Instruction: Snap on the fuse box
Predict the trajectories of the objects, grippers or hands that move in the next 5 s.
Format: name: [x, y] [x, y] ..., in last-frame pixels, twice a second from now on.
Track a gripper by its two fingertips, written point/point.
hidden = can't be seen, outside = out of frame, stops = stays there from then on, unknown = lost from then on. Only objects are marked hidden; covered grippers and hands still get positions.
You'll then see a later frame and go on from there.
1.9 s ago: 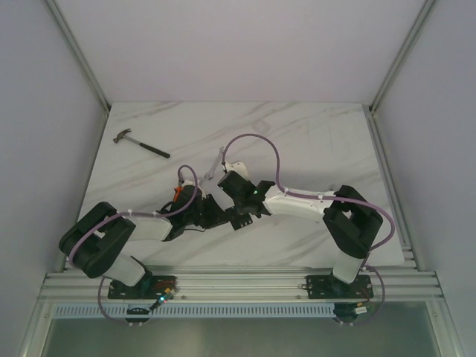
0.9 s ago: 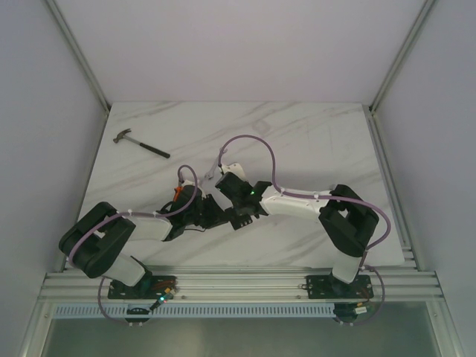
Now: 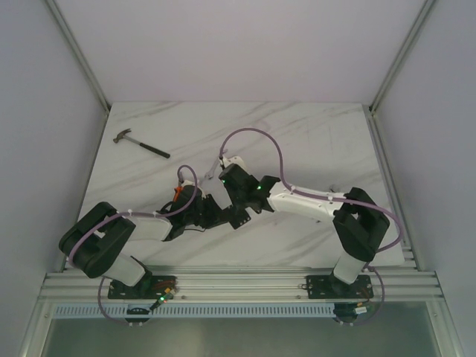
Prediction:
robot's left gripper: [227, 220]/[231, 218] [227, 220]/[230, 218] [227, 220]/[230, 218] [227, 220]/[230, 218] [226, 219]/[230, 217] [225, 218]/[229, 216] [227, 213]/[232, 211] [228, 212]/[234, 209] [228, 213]/[232, 211] [228, 214]/[232, 212] [230, 209]/[235, 207]

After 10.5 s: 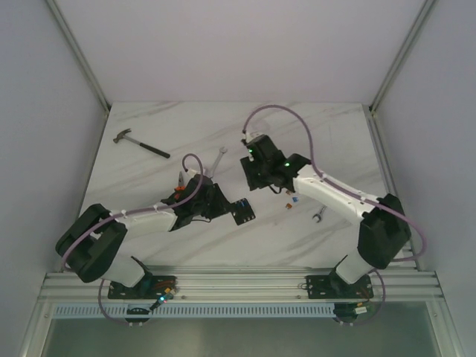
small orange fuse: [289, 192] hidden [289, 192] [288, 192] [287, 193] [286, 193] [286, 193] [286, 193] [286, 194] [283, 194] [275, 199]
robot's left gripper: [227, 211]/[234, 208] [216, 209]/[232, 203] [211, 211]/[230, 203] [210, 212]/[229, 204] [210, 212]/[228, 204] [209, 212]/[228, 204] [209, 212]/[228, 204] [209, 212]/[228, 204] [209, 212]/[228, 204] [211, 208]/[229, 201] [213, 207]/[231, 200]
robot's right gripper: [249, 184]/[260, 179] [285, 193]/[299, 191] [283, 188]/[294, 184] [281, 192]/[290, 188] [282, 192]/[290, 189] [282, 191]/[289, 189] [282, 192]/[289, 190] [282, 192]/[289, 190] [284, 193]/[288, 191] [280, 191]/[284, 190] [273, 198]/[278, 197]

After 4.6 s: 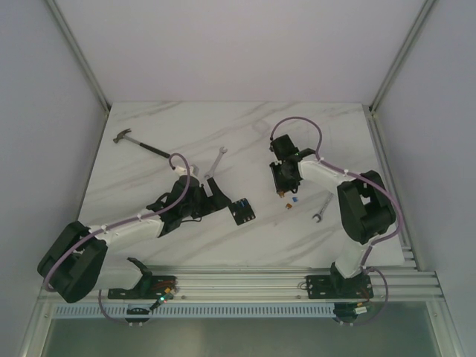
small orange fuse: [281, 194] [275, 199] [275, 199] [272, 197] [261, 184] hidden hidden hidden hidden hidden hidden
robot's left gripper: [211, 208]/[230, 201] [213, 207]/[231, 200] [213, 206]/[231, 200] [214, 206]/[231, 200] [225, 196]/[240, 194] [234, 183]/[243, 184] [236, 180]/[240, 181] [238, 180]/[239, 180] stops
robot's right gripper: [279, 192]/[283, 191] [272, 197]/[277, 196] [271, 199]/[279, 196] [271, 198]/[276, 197] [258, 180]/[263, 179] [243, 176]/[247, 176] [239, 176]/[243, 176] [238, 176]/[243, 176] [238, 176]/[243, 176] [236, 176]/[241, 176] [235, 174]/[244, 173]

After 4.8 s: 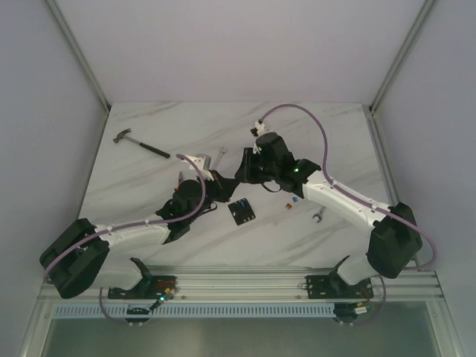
robot's left gripper: [238, 180]/[238, 180] [235, 177]/[235, 177] [246, 188]/[246, 188] [247, 193]/[247, 193] [248, 194]/[248, 194] [248, 196]/[248, 196] [237, 198]/[240, 202] [223, 213]/[230, 211] [225, 217]/[232, 214] [228, 215]/[234, 212] [229, 214]/[234, 211]
robot's right gripper: [236, 176]/[242, 176] [247, 166]/[255, 161] [248, 186]/[251, 176] [248, 194]/[249, 186] [248, 195]/[248, 192] [248, 195]/[248, 194] [247, 195]/[247, 194] [244, 208]/[244, 208] stops

